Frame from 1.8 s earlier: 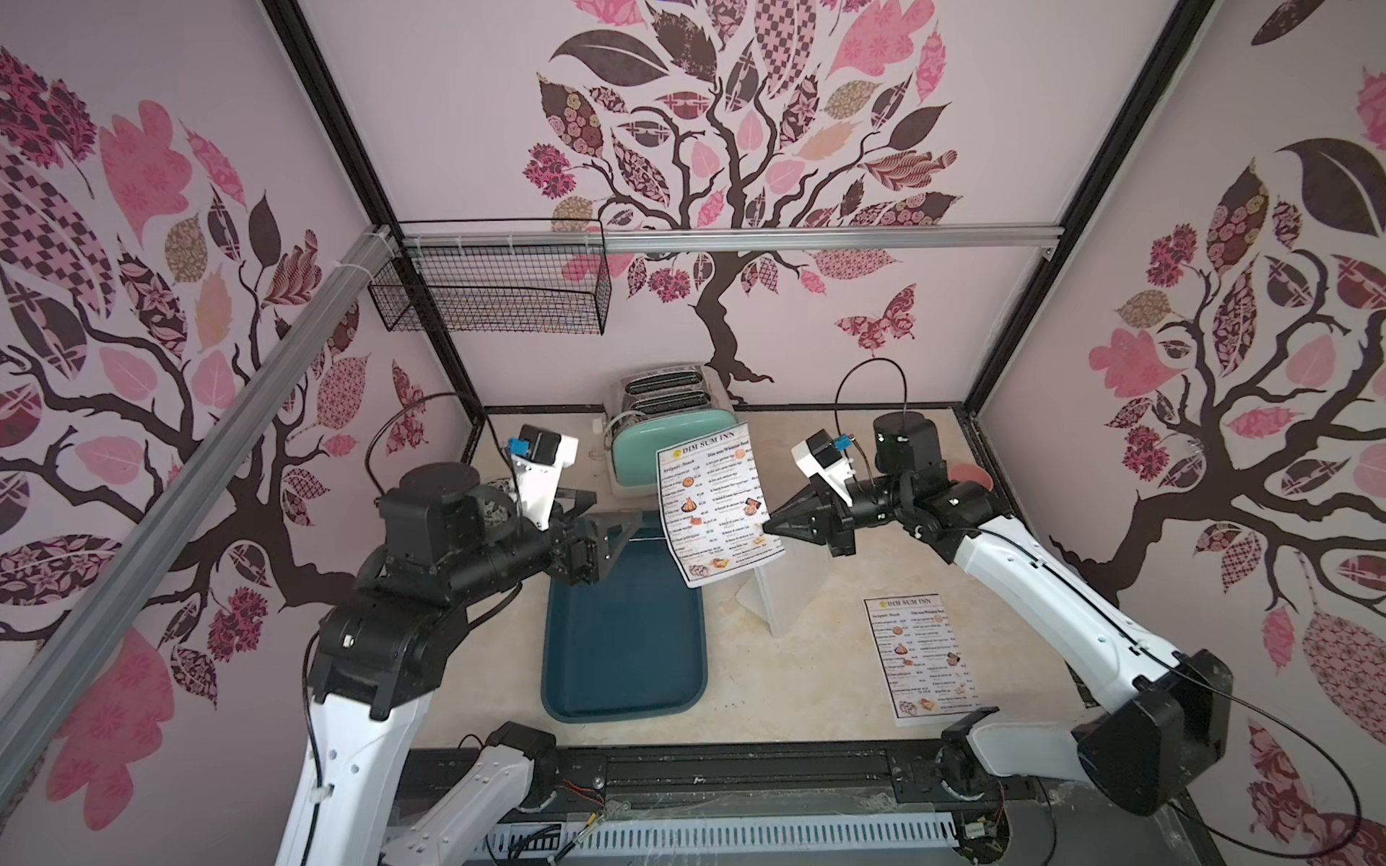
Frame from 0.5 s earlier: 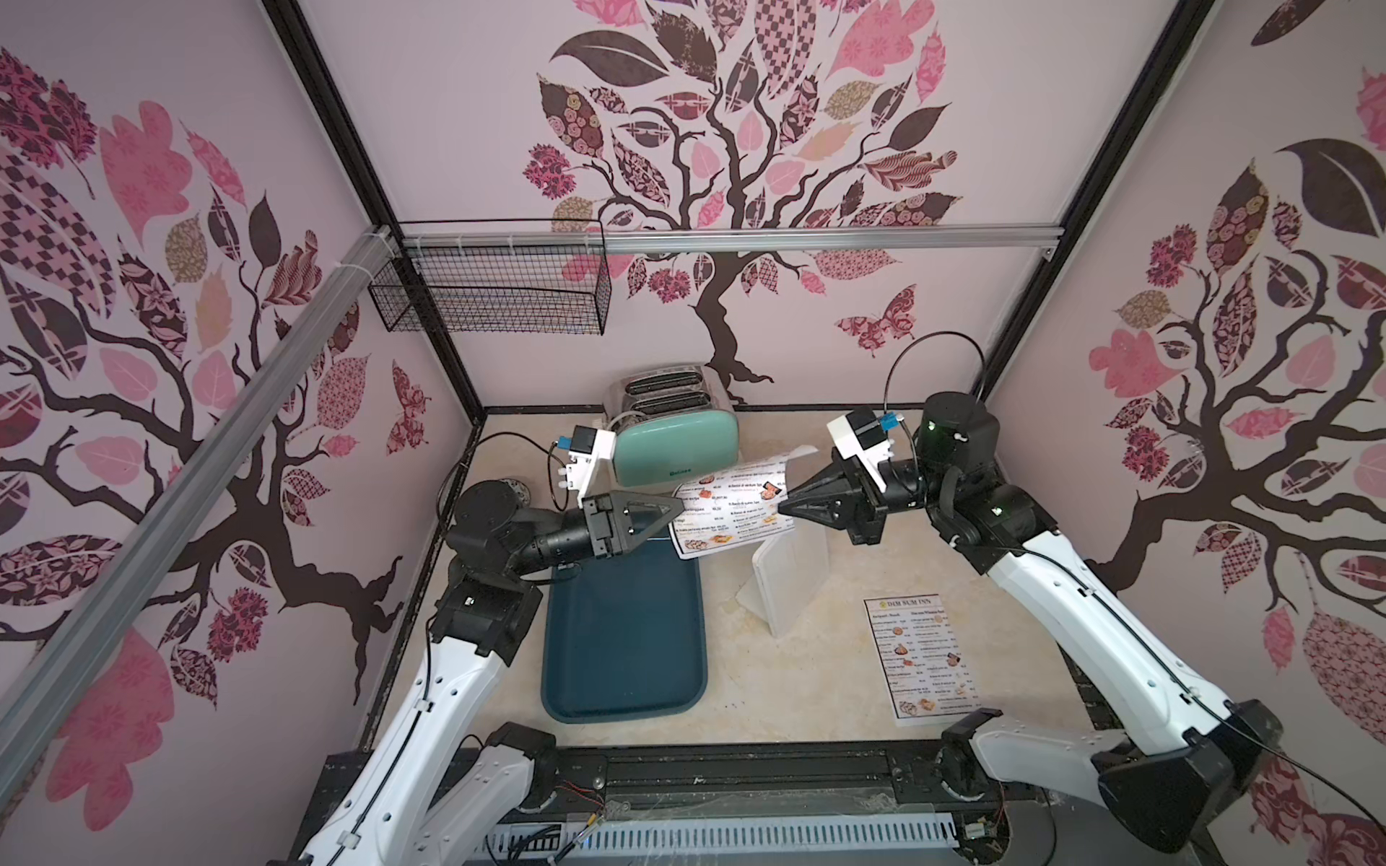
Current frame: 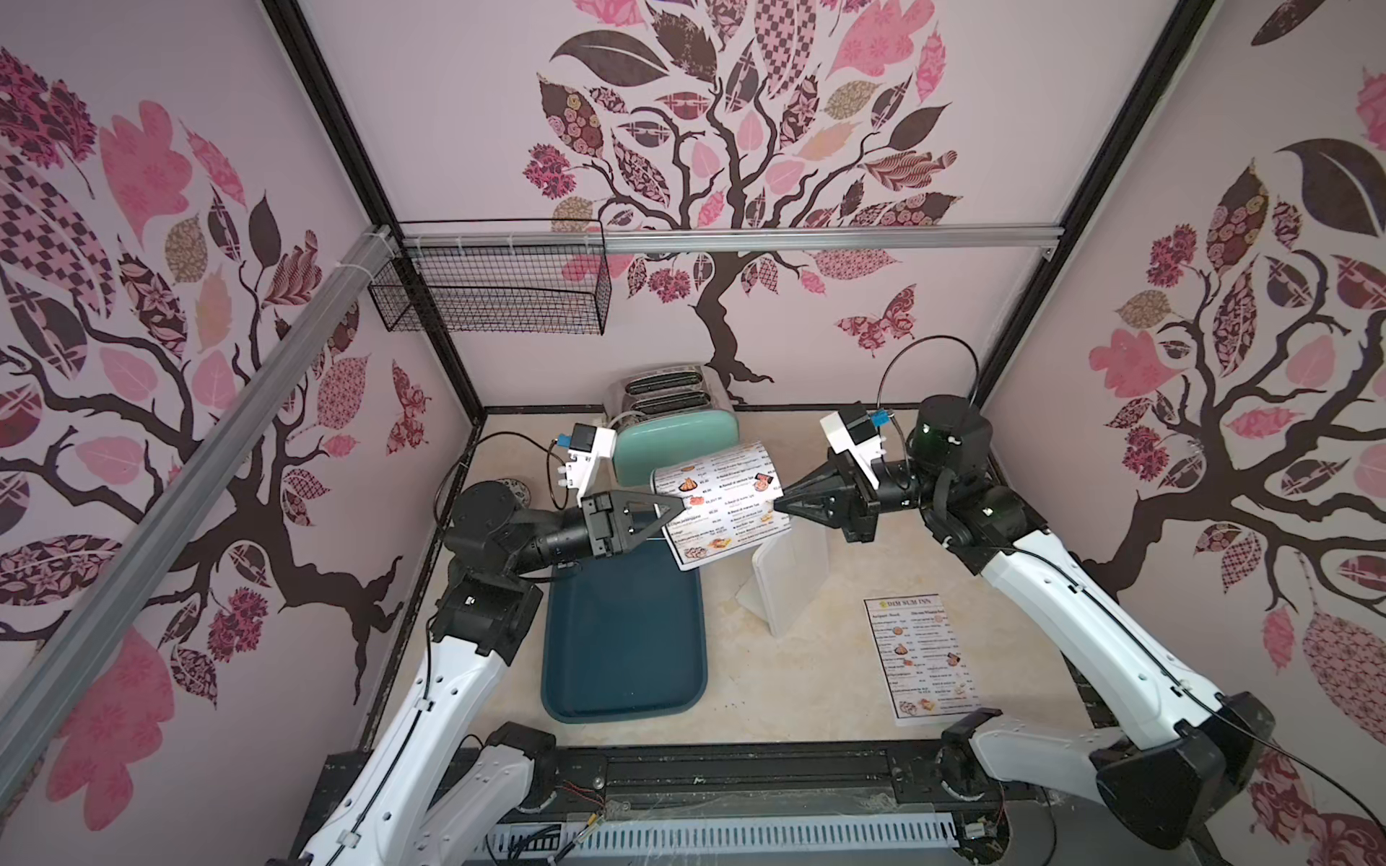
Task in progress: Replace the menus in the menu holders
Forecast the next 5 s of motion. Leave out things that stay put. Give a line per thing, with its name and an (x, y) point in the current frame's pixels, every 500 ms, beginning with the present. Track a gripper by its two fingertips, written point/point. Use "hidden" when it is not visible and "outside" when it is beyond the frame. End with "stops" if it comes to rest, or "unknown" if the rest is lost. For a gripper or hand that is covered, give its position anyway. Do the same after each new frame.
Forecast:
printed menu sheet: (721, 504) (725, 511) (695, 526) (692, 526) (693, 527) (693, 527) (691, 528) (693, 528) (698, 530) stops
robot's left gripper: (684, 507)/(685, 507) (701, 518)/(701, 518) (678, 537)/(678, 538) (678, 541)/(679, 541) (683, 538)/(683, 538) (683, 538)/(684, 539) (681, 542)/(681, 542) (683, 541)/(683, 542) (686, 539)/(686, 540) stops
robot's right gripper: (771, 503)/(771, 503) (779, 509)/(778, 469) (813, 515)/(847, 478) stops

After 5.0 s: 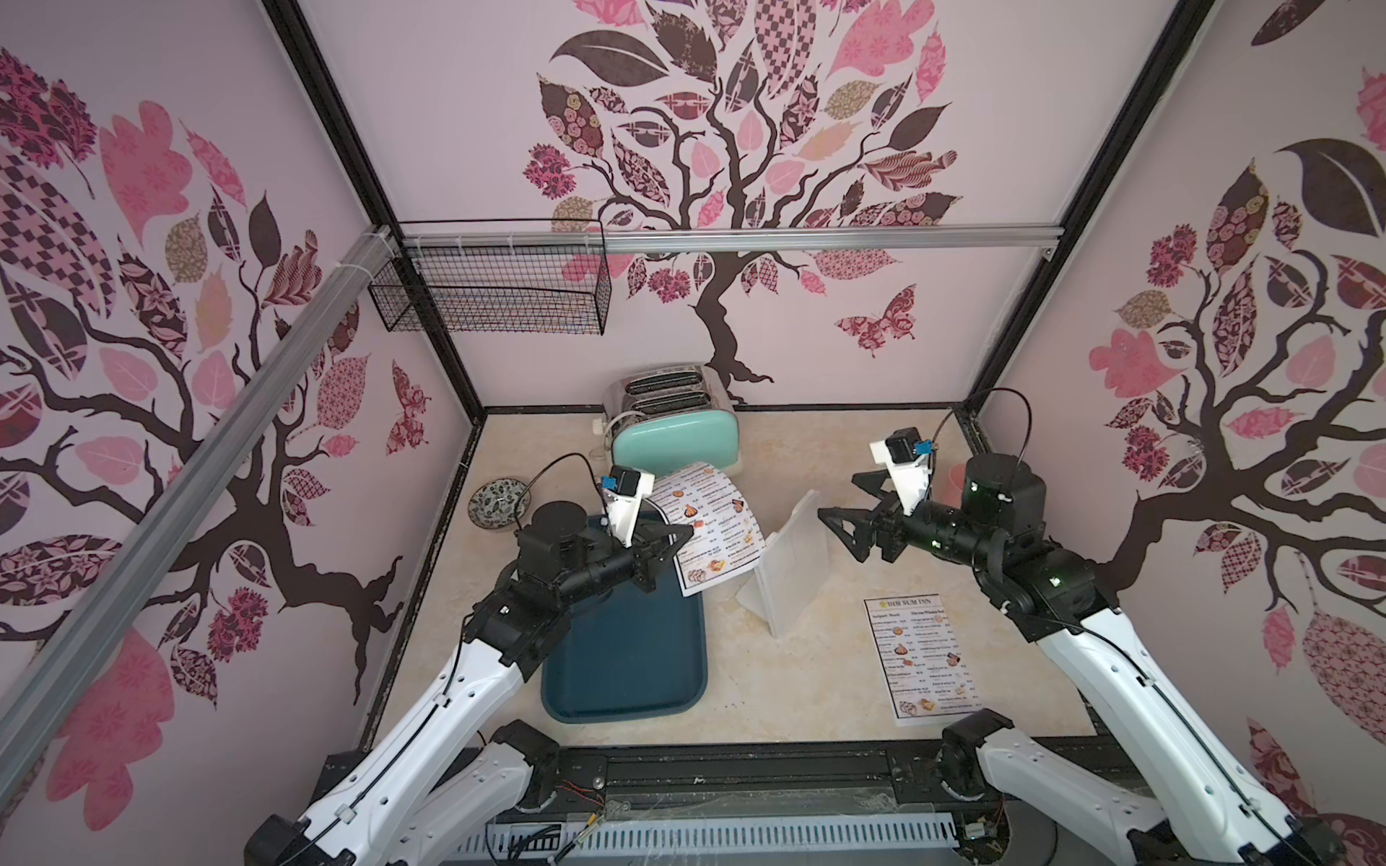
printed menu sheet: (706, 526) (715, 528) (726, 533) (728, 522) (733, 521) (736, 515) (743, 508) (754, 508) (759, 500) (766, 487) (767, 485)
robot's left gripper: (692, 531)/(693, 531) (701, 524)/(701, 524) (716, 523)/(716, 523) (715, 518)/(716, 519) (720, 516)/(721, 517) (724, 513)/(725, 513) (732, 510)/(733, 510) (744, 508)/(745, 509) (751, 500)/(752, 501) (760, 494)/(761, 494) (770, 501)/(770, 502)

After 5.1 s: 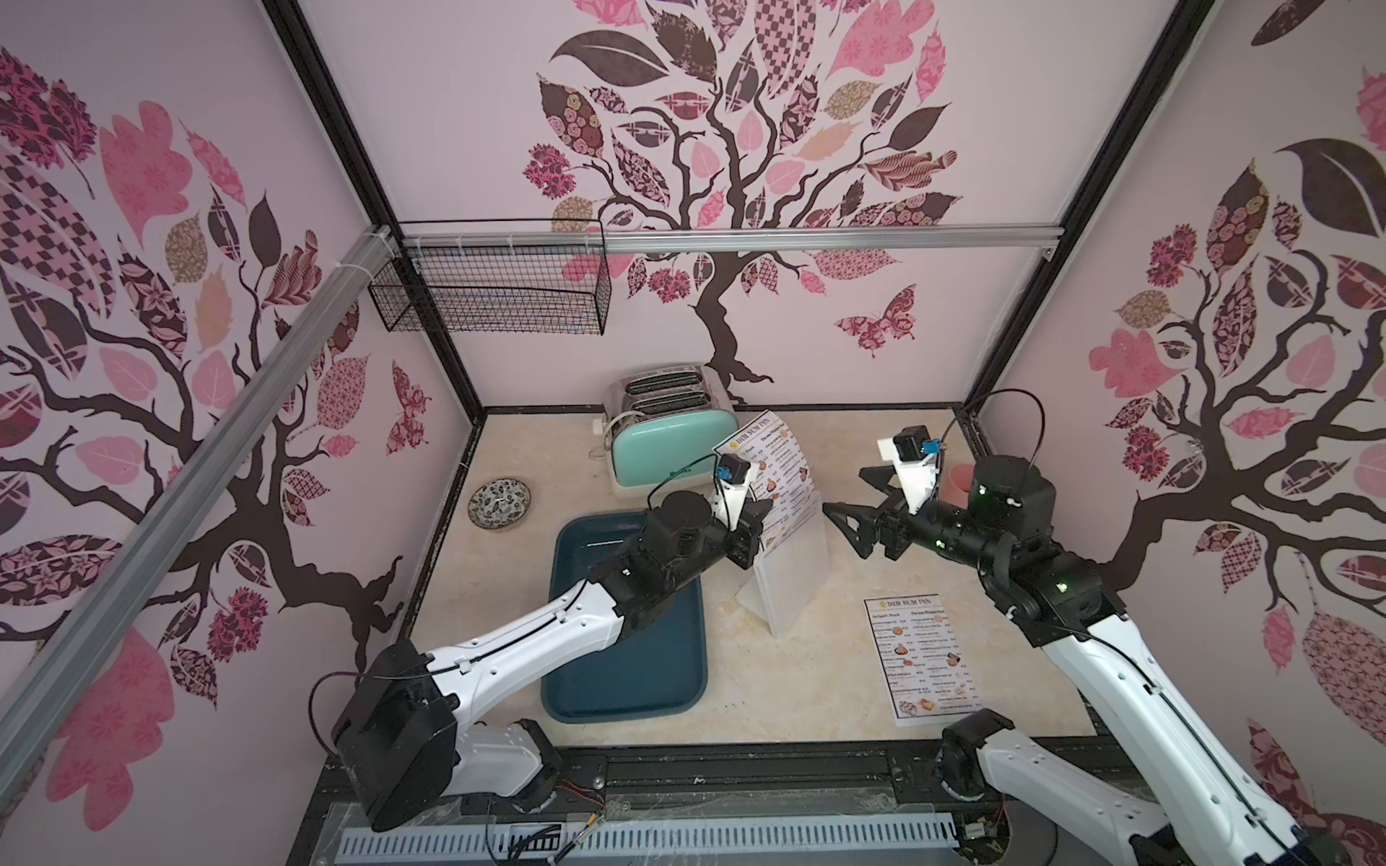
printed menu sheet: (767, 485) (769, 496) (773, 515) (771, 511) (770, 507) (770, 512) (771, 507) (780, 518) (785, 532) (790, 553) (790, 559)
robot's left gripper: (769, 503)/(770, 503) (764, 514)/(766, 514) (749, 519)/(770, 529) (745, 509)/(759, 513) (768, 519)/(770, 520) (754, 528)/(774, 538) (747, 503)/(755, 506) (767, 523)/(778, 529) (756, 494)/(767, 498) (777, 525)/(777, 526) (689, 449)/(718, 453)
robot's right gripper: (823, 505)/(860, 471) (824, 501)/(862, 467) (825, 502)/(863, 467) (825, 504)/(863, 469) (827, 505)/(865, 469) (827, 505)/(865, 470) (825, 504)/(863, 470) (825, 505)/(863, 471) (826, 506)/(864, 471) (827, 505)/(865, 471) (845, 489)/(897, 470)

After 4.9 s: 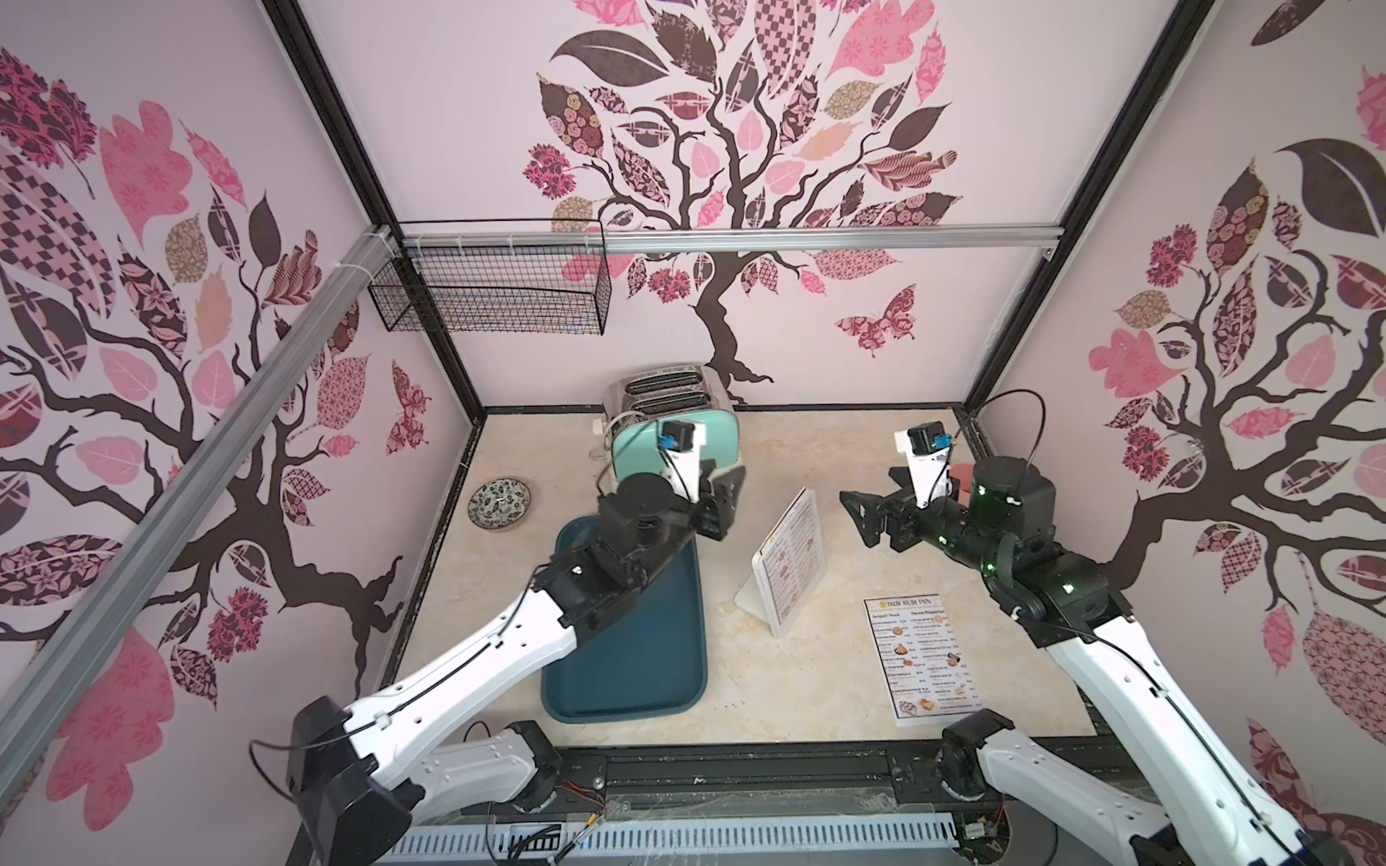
robot's left gripper: (715, 463)/(743, 470) (659, 483)/(688, 484) (645, 485)/(675, 484) (634, 481)/(664, 479) (632, 480)/(663, 479) (548, 486)/(596, 474) (463, 556)/(518, 529) (496, 552)/(548, 534) (496, 487)/(550, 475) (697, 525)/(744, 547) (757, 554)/(776, 567)
robot's right gripper: (841, 493)/(891, 469) (783, 504)/(829, 482) (779, 511)/(825, 483) (776, 487)/(824, 458) (774, 519)/(817, 489) (795, 478)/(847, 453) (888, 515)/(942, 520) (880, 512)/(929, 515) (884, 482)/(936, 478) (895, 506)/(947, 509) (898, 514)/(951, 516)

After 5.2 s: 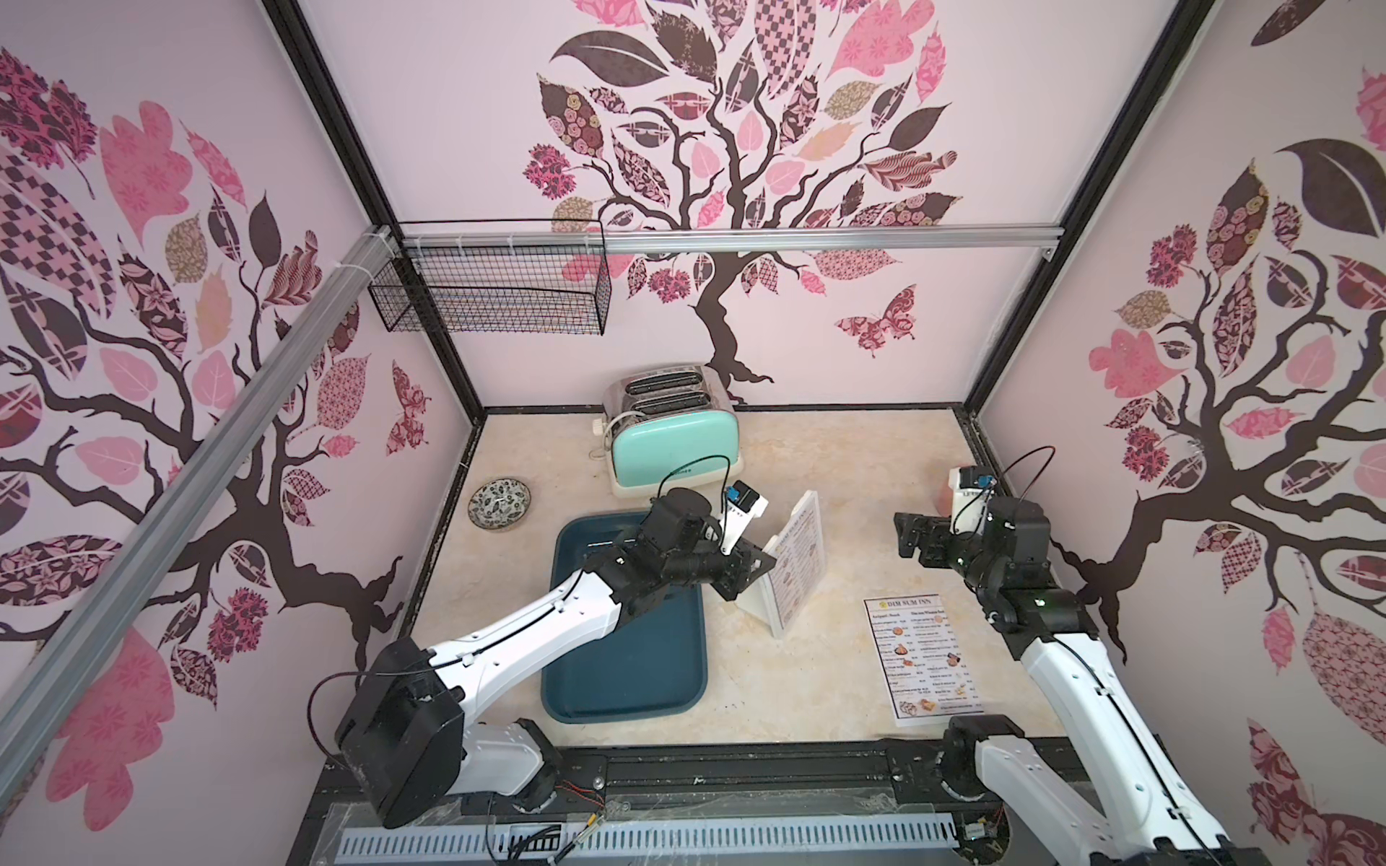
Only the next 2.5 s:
robot's left gripper: (765, 554)/(774, 562) (766, 536)/(768, 540) (652, 473)/(694, 497) (493, 576)/(541, 561) (520, 531)/(564, 522) (526, 523)/(577, 516)
robot's right gripper: (898, 514)/(951, 516) (900, 514)/(953, 514) (899, 518)/(954, 521) (882, 528)/(932, 530) (874, 519)/(923, 518) (875, 517)/(923, 516)

